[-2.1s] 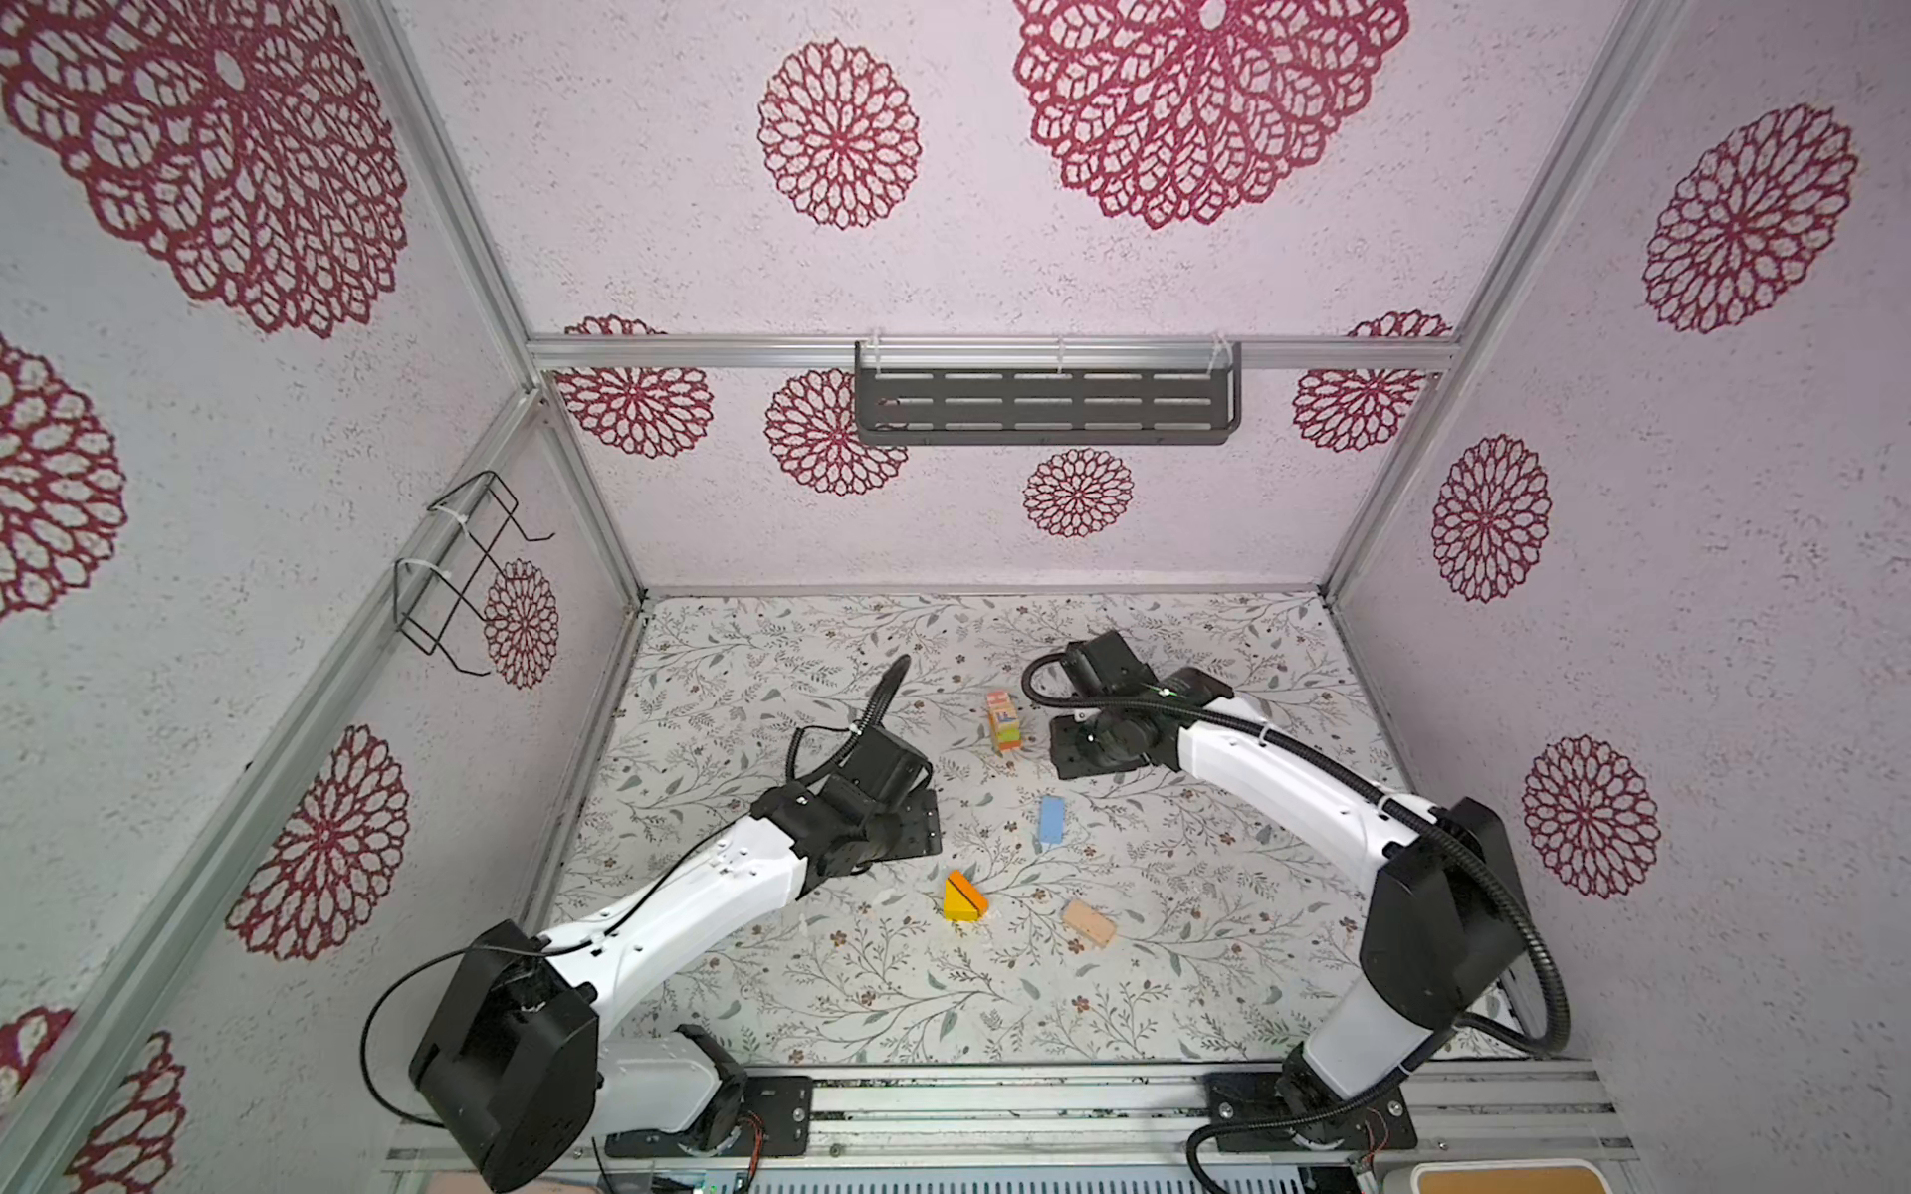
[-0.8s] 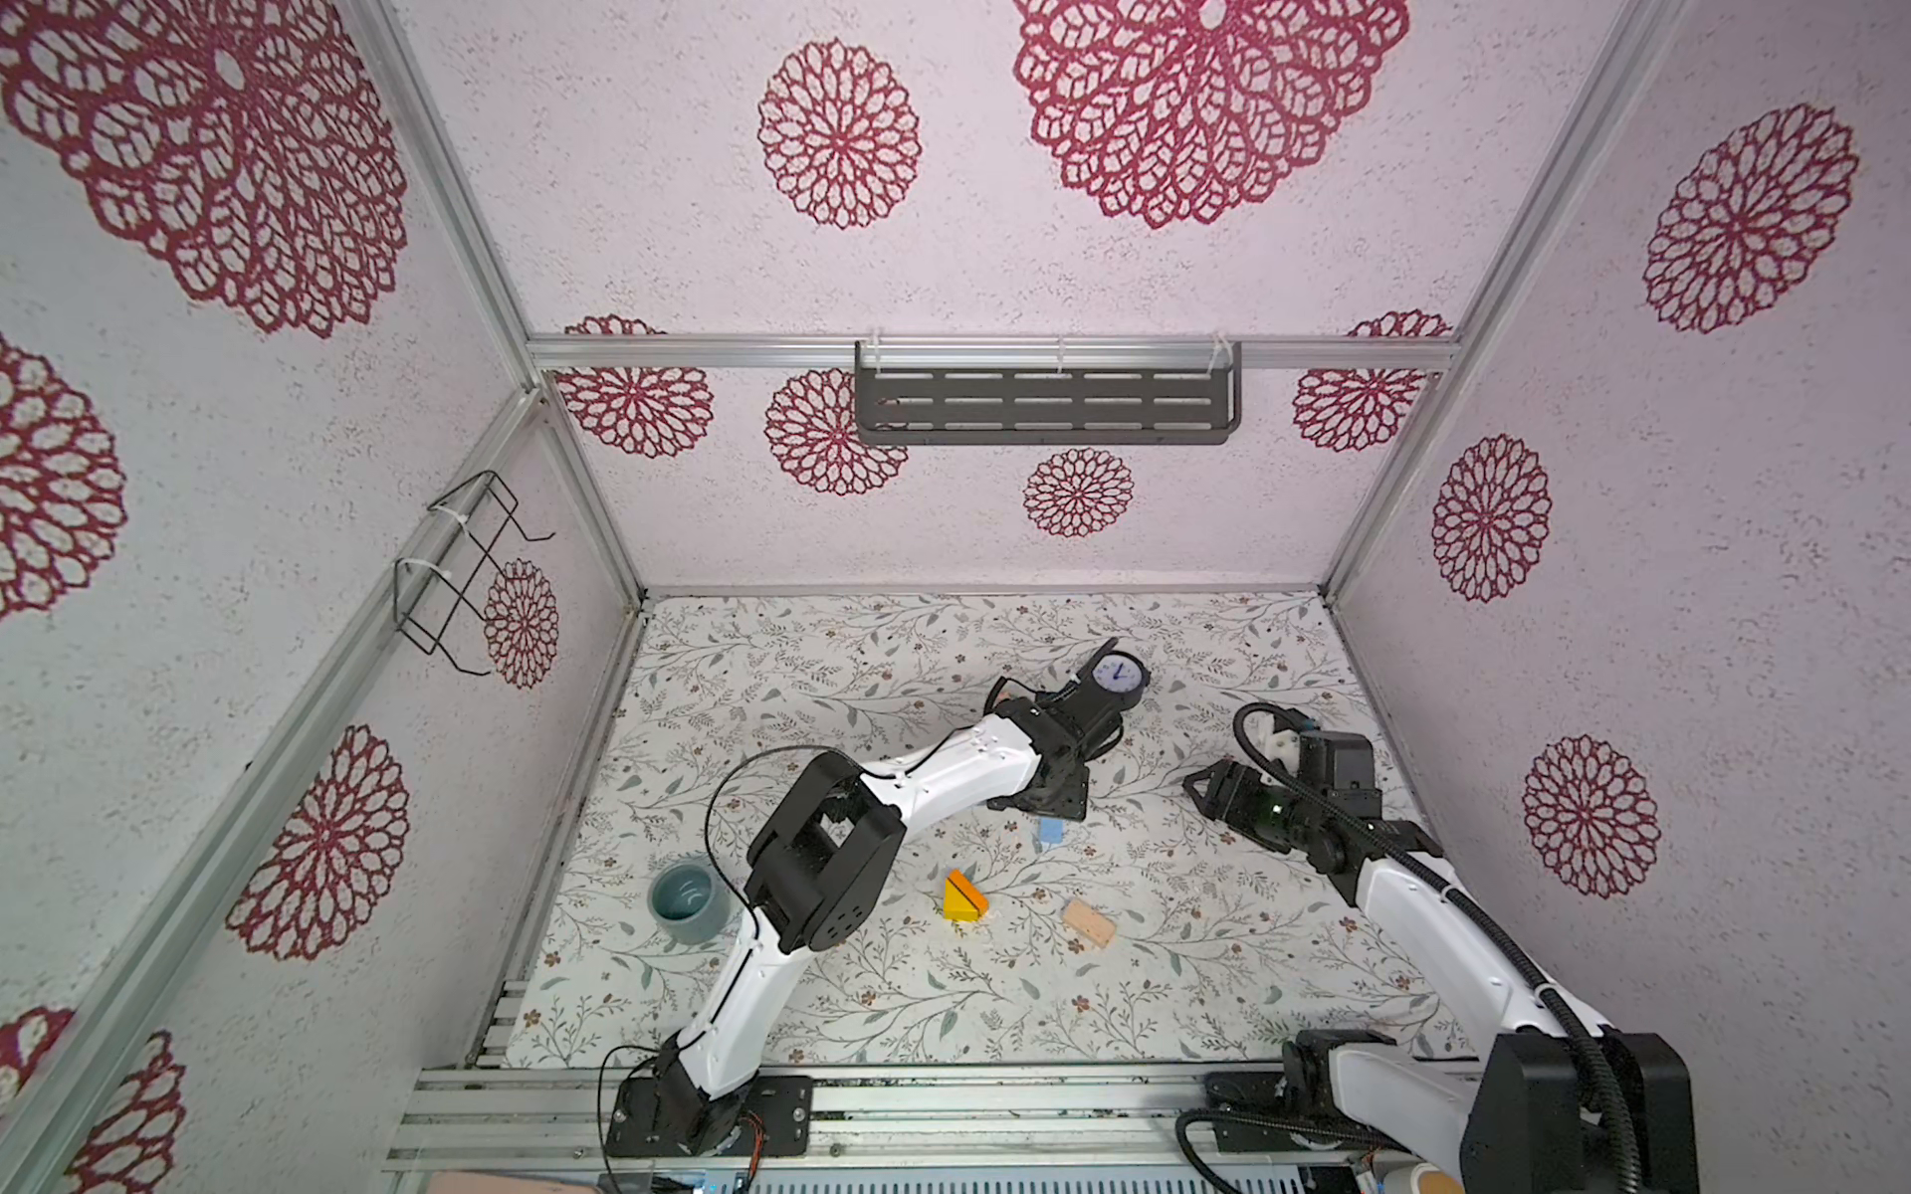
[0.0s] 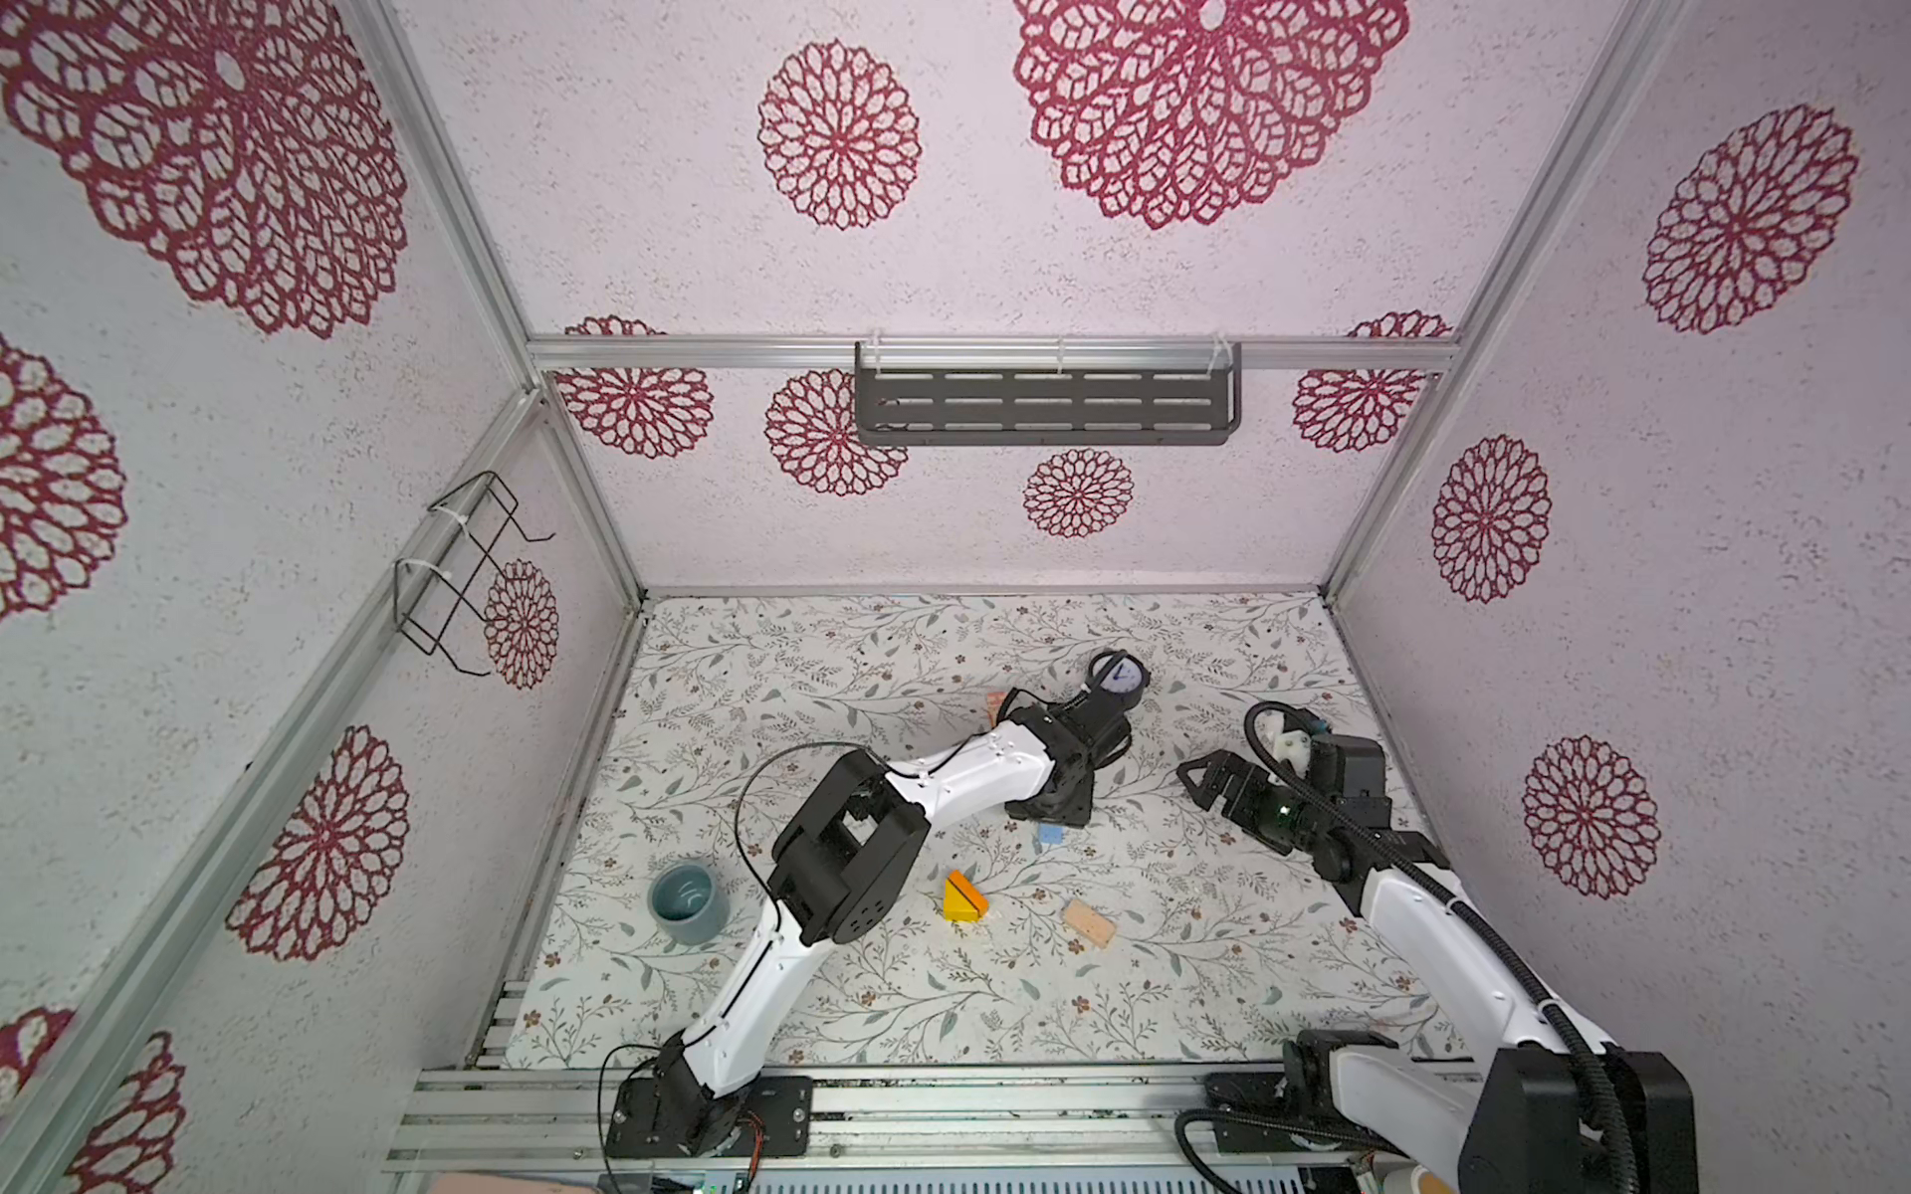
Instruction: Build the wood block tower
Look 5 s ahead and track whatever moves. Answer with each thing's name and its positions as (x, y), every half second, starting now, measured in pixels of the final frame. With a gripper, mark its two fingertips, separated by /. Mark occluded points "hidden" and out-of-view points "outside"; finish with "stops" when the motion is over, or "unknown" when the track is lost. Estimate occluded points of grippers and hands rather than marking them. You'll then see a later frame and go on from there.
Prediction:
blue rectangular block: (1051, 818) (1051, 818) (1046, 787) (1019, 717) (991, 700) stops
robot's left gripper: (1034, 808)/(1070, 813) (1045, 816)/(1068, 819) (1047, 778)/(1071, 781) (988, 699)/(1012, 697) (979, 688)/(1003, 684) (990, 696)/(1013, 691) stops

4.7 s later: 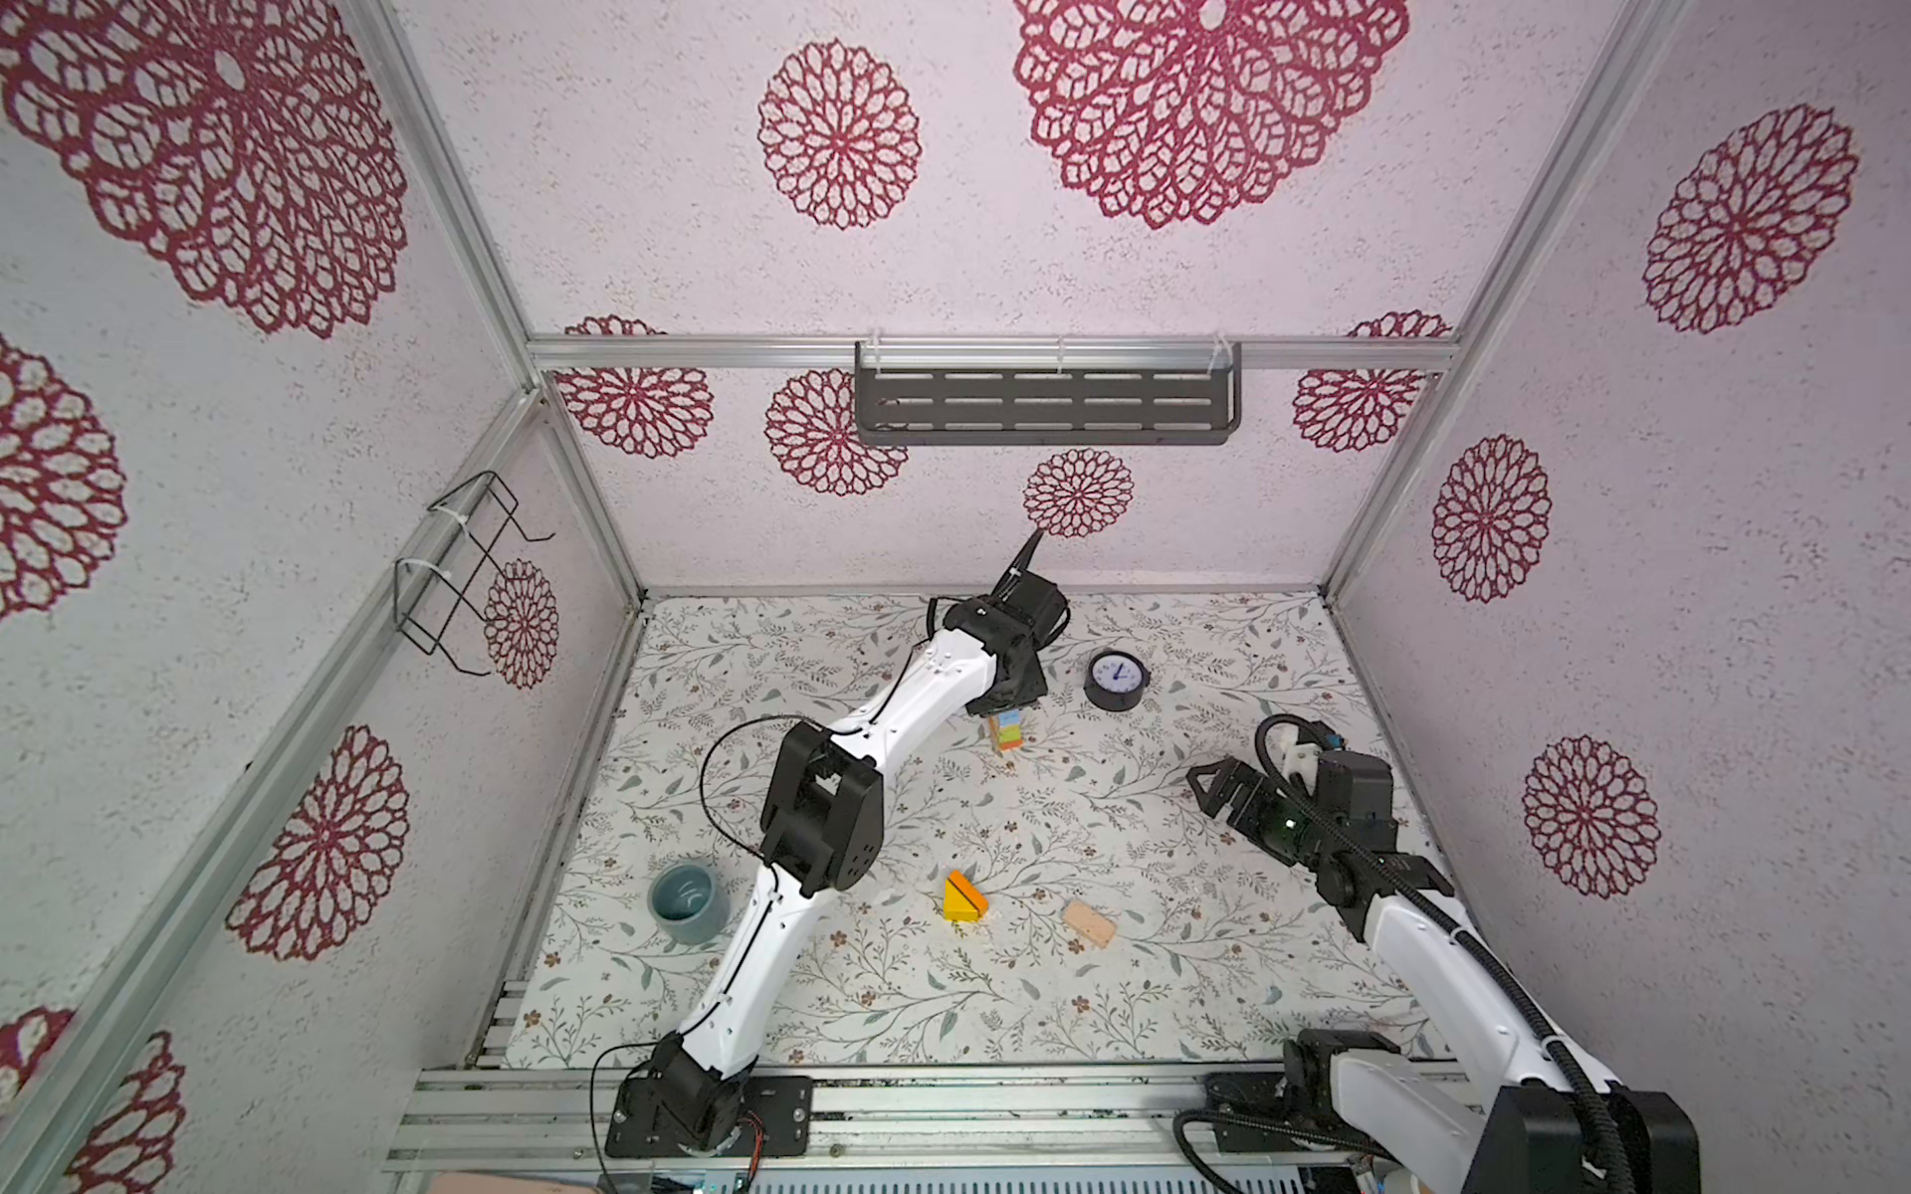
natural wood block: (1090, 925) (1090, 925) (1090, 925) (1090, 925) (1090, 925) (1090, 925) (1090, 925) (1090, 925) (1092, 927) (1090, 928) (1079, 873)
robot's left gripper: (993, 700)/(1014, 694) (992, 700)/(1013, 693) (988, 700)/(1015, 692) (979, 702)/(1023, 689) (937, 685)/(1010, 668) (862, 751)/(938, 735) (833, 809)/(909, 792) stops
robot's right gripper: (1191, 775)/(1241, 809) (1190, 775)/(1241, 809) (1190, 775)/(1240, 809) (1190, 775)/(1240, 808) (1138, 798)/(1188, 812) (1085, 868)/(1133, 859) (1066, 932)/(1109, 908) (1065, 936)/(1106, 911) (1067, 932)/(1099, 912) (1073, 925)/(1092, 913) (1062, 871)/(1082, 861)

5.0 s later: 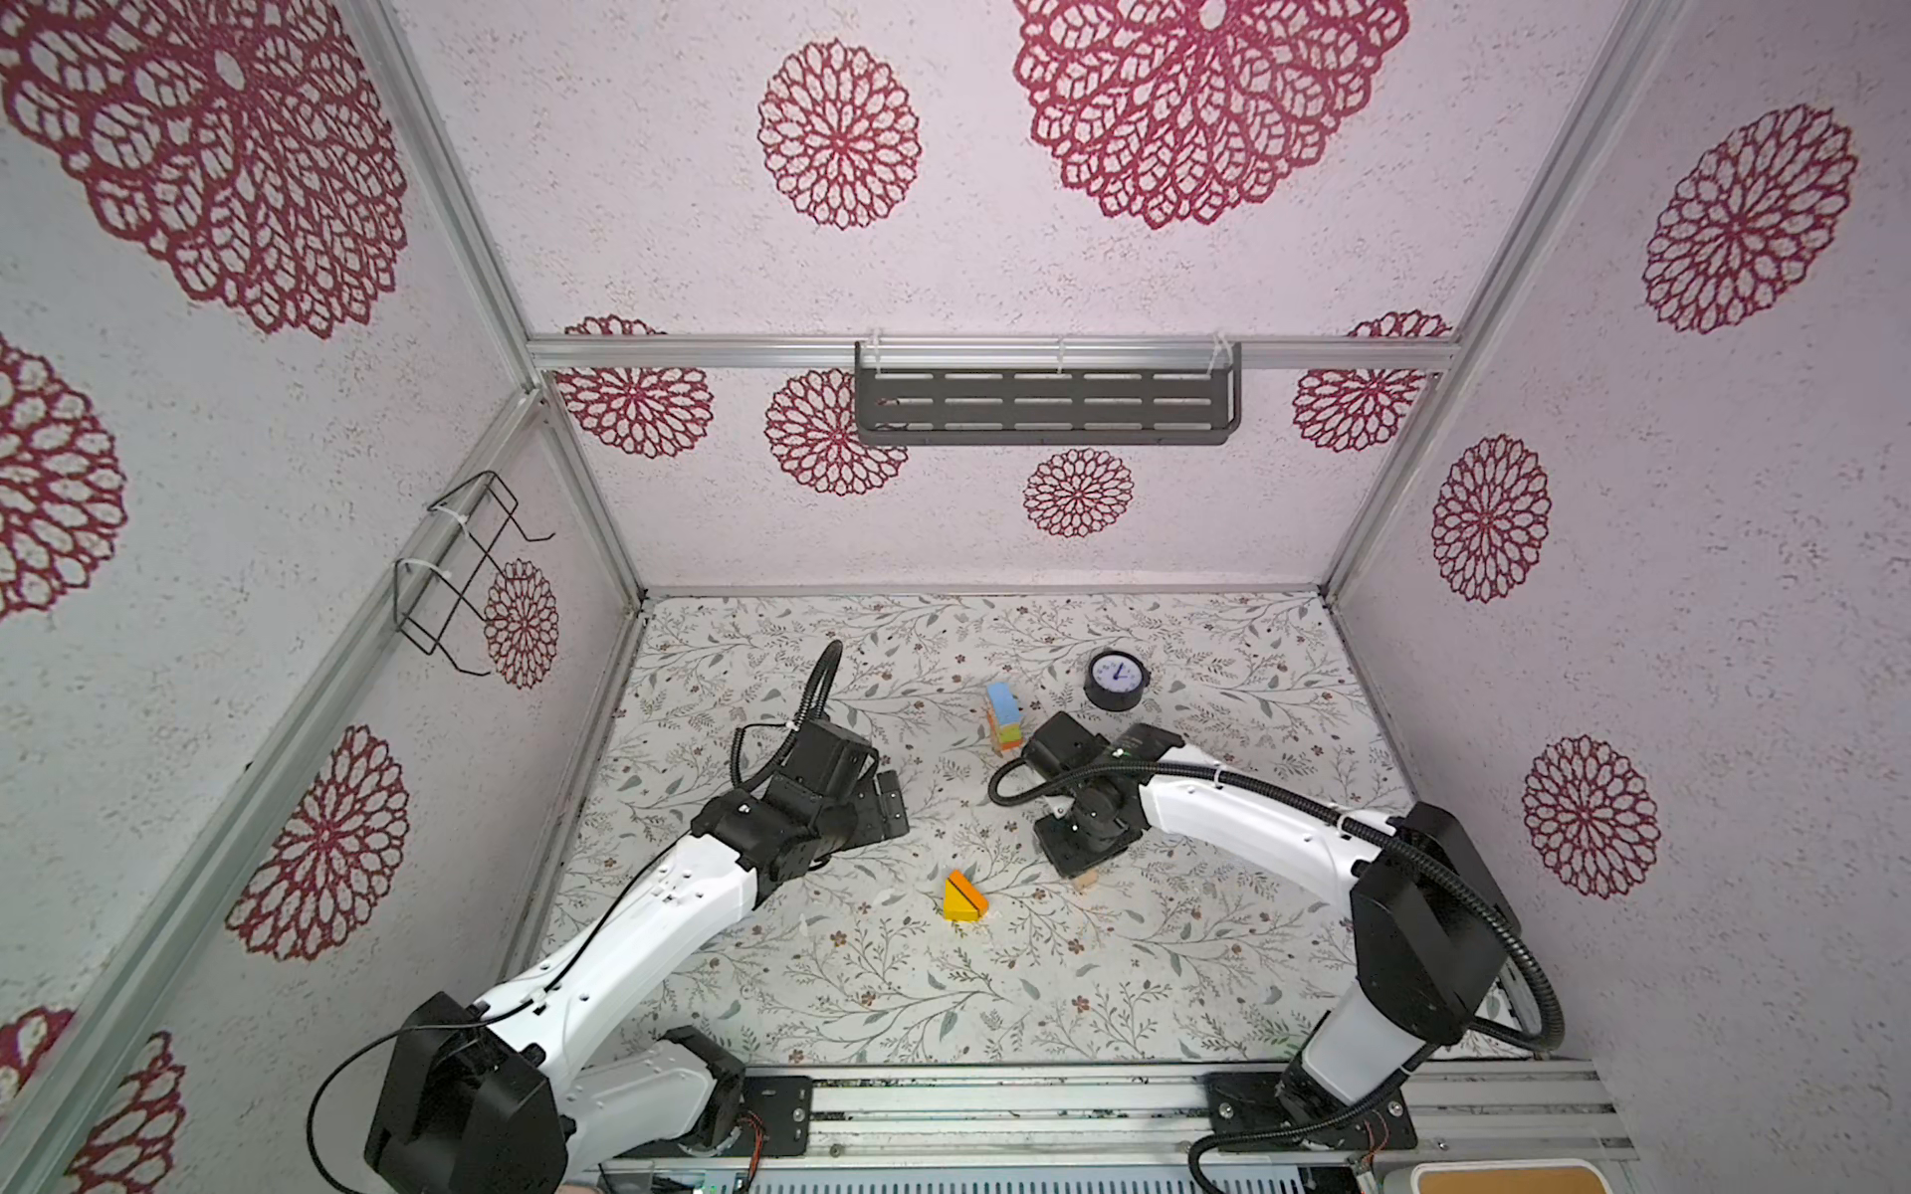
natural wood block: (1078, 869) (1063, 777) (1041, 724) (1019, 704) (1011, 704) stops
robot's right gripper: (1060, 863)/(1081, 853) (1045, 747)/(1067, 739) (1030, 714)/(1051, 708) (1009, 700)/(1029, 694) (1000, 699)/(1021, 693) (993, 690)/(1014, 686) stops

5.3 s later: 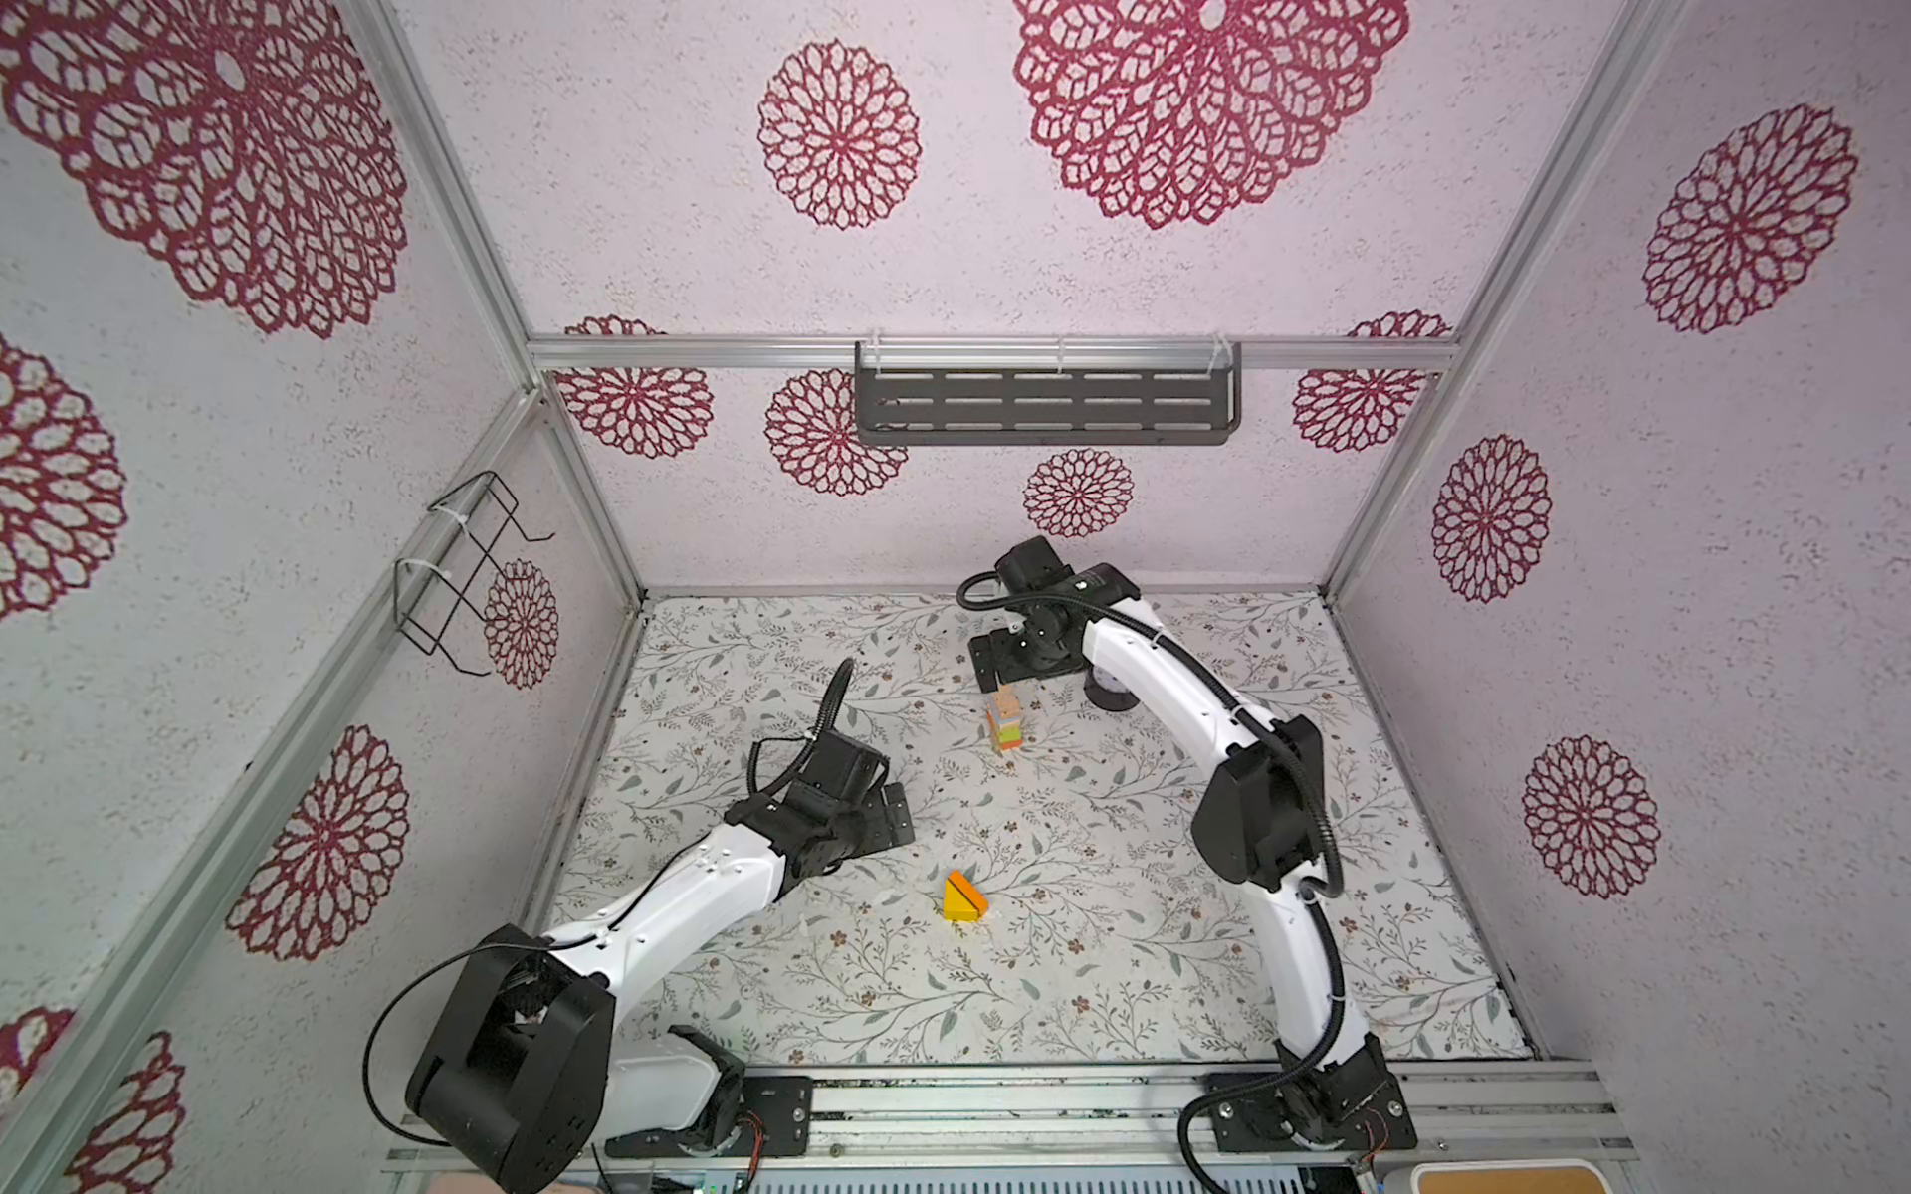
robot's left gripper: (832, 834)/(904, 814) (809, 820)/(885, 797) (787, 868)/(864, 839) stops
robot's right gripper: (982, 675)/(1048, 661) (1044, 707)/(1063, 703) (1015, 859)/(1044, 846) (970, 908)/(1006, 884) (963, 894)/(994, 873) (969, 885)/(996, 869) (1005, 876)/(1028, 863) (1033, 866)/(1069, 846) (1004, 883)/(1038, 860) (990, 898)/(1018, 876) (981, 889)/(1004, 872)

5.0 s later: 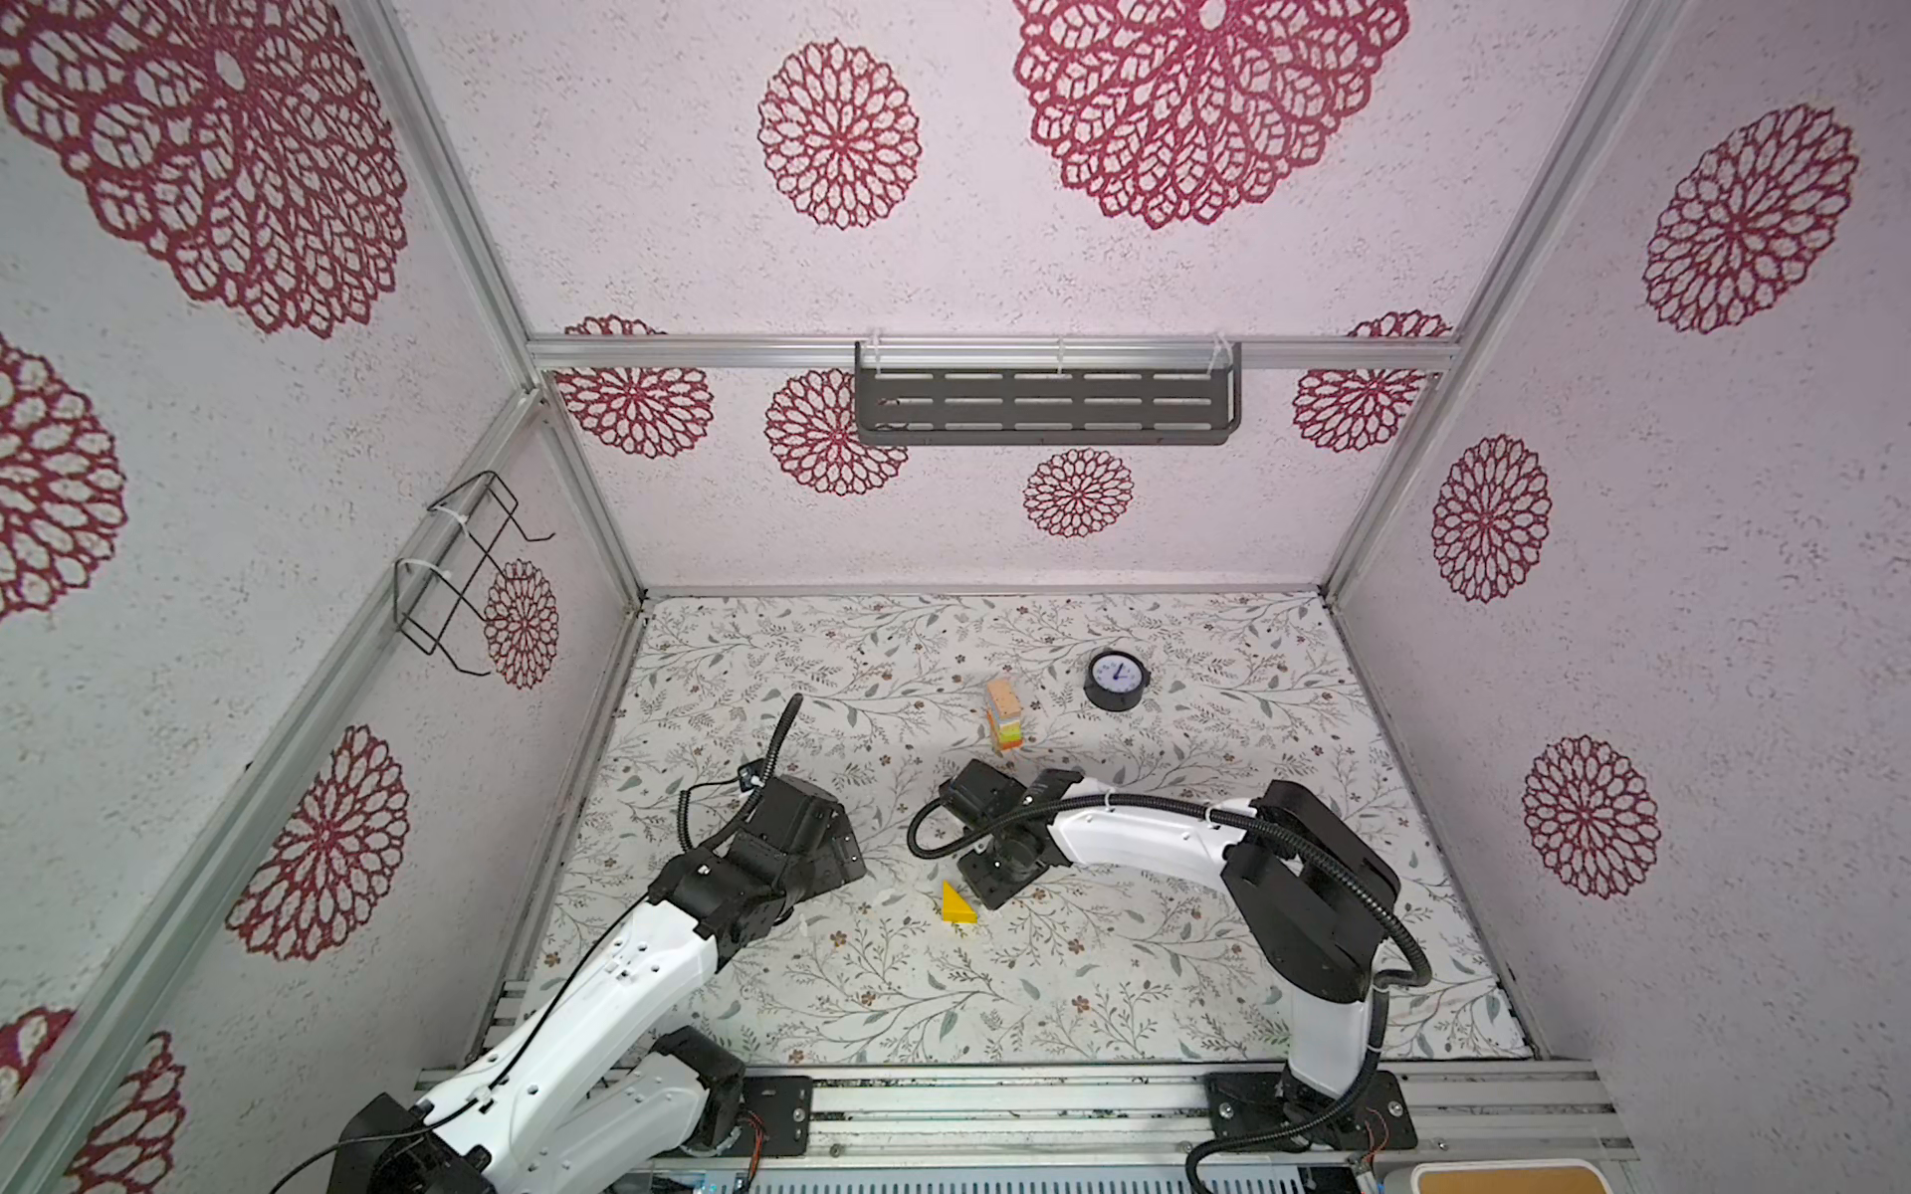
robot's left gripper: (774, 873)/(850, 843) (774, 873)/(850, 843) (783, 844)/(860, 818) (814, 778)/(890, 756) (822, 762)/(897, 741) (824, 761)/(898, 739) (823, 775)/(896, 753) stops
robot's right gripper: (981, 889)/(1004, 872) (984, 879)/(1000, 867) (981, 825)/(998, 814) (1002, 734)/(1020, 726) (1002, 708)/(1020, 702) (1001, 699)/(1020, 694) stops

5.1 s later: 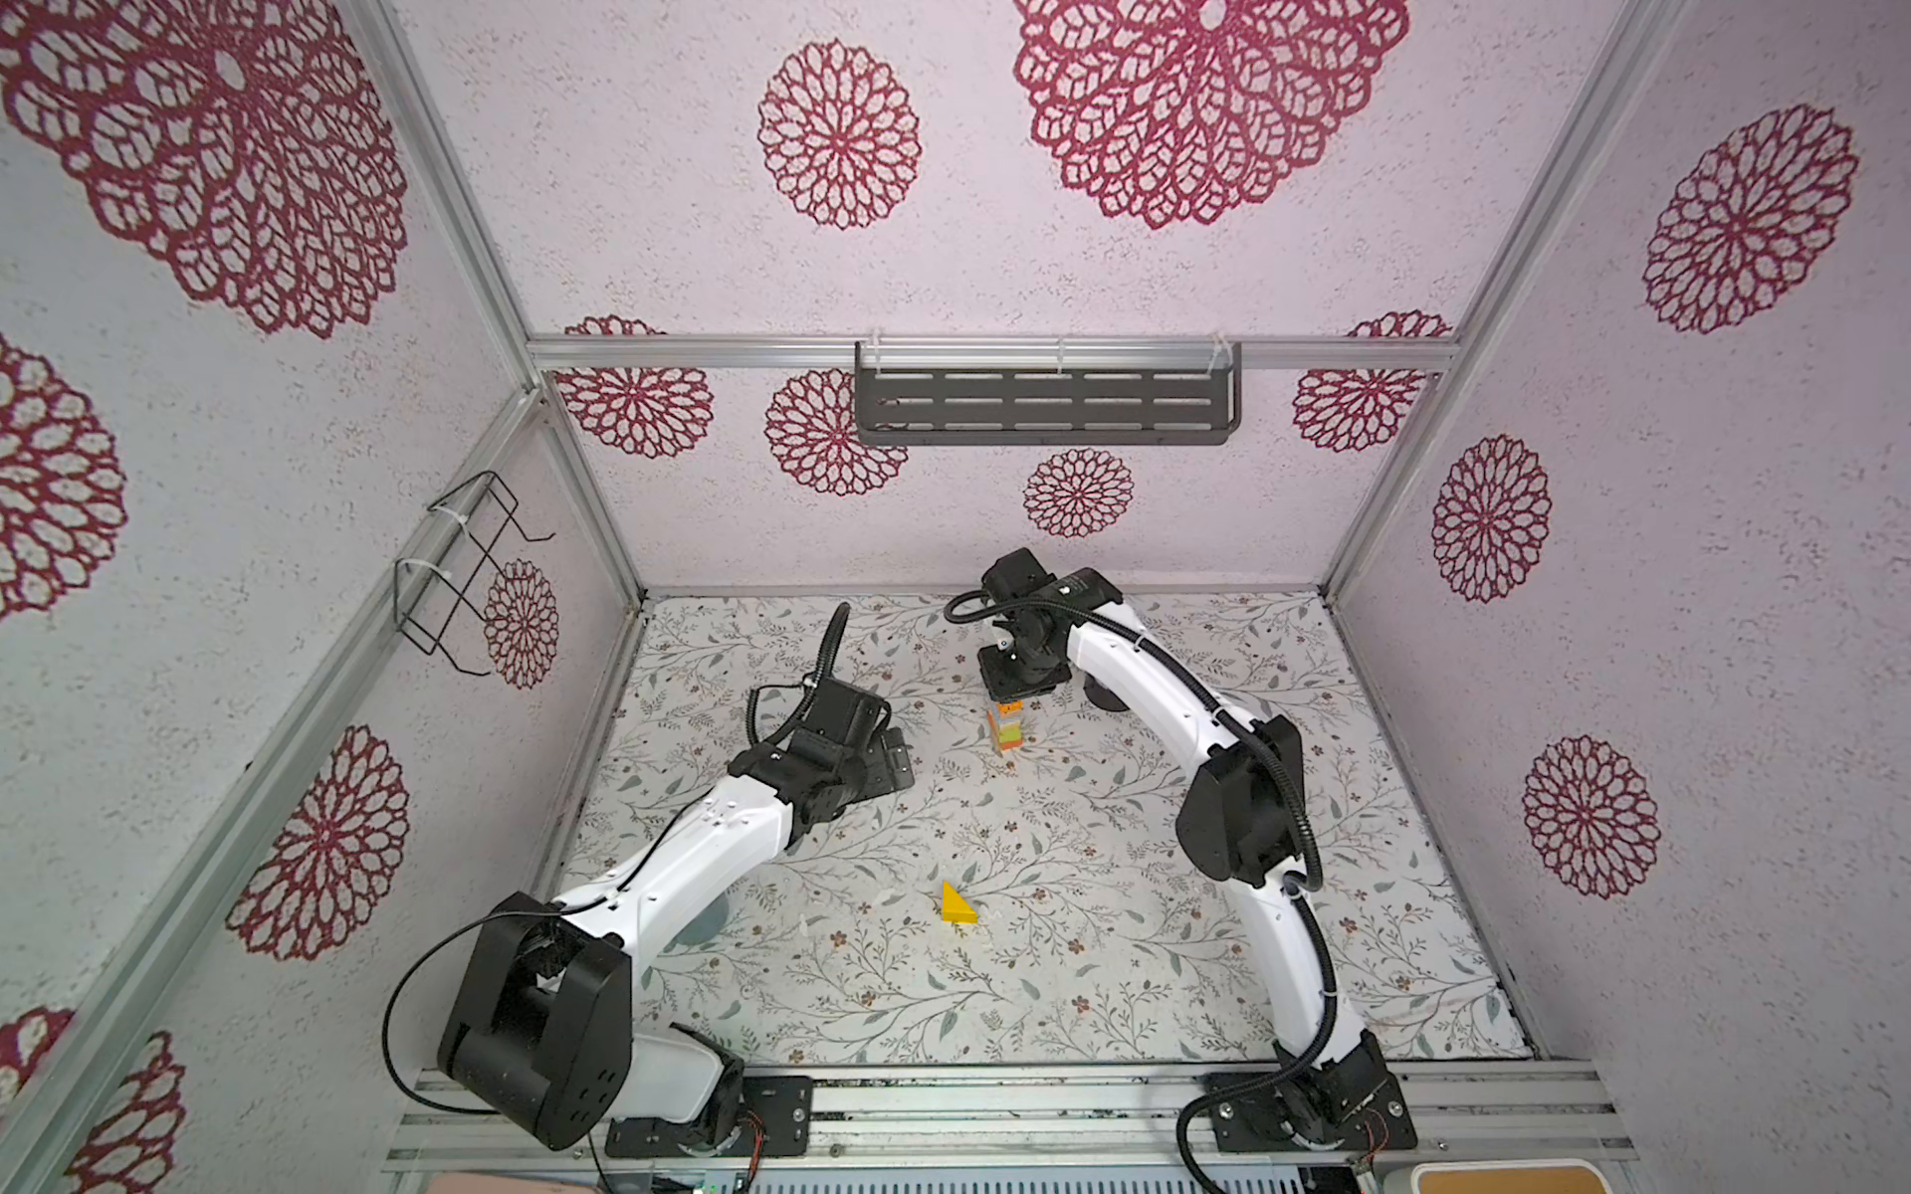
robot's left gripper: (826, 778)/(899, 757) (827, 778)/(899, 757) (823, 783)/(896, 761) (865, 841)/(883, 837) (915, 912)/(917, 912) (934, 915)/(936, 915) (945, 911)/(947, 910) (945, 903)/(947, 903) (812, 866)/(878, 840) (743, 878)/(818, 841) (731, 881)/(807, 842)
robot's right gripper: (997, 693)/(1015, 688) (994, 694)/(1018, 688) (993, 693)/(1023, 685) (1018, 712)/(1031, 708) (1028, 875)/(1035, 873) (990, 890)/(996, 889) (967, 900)/(972, 899) (960, 895)/(974, 894) (974, 870)/(1006, 854) (954, 921)/(989, 887) (954, 936)/(982, 905)

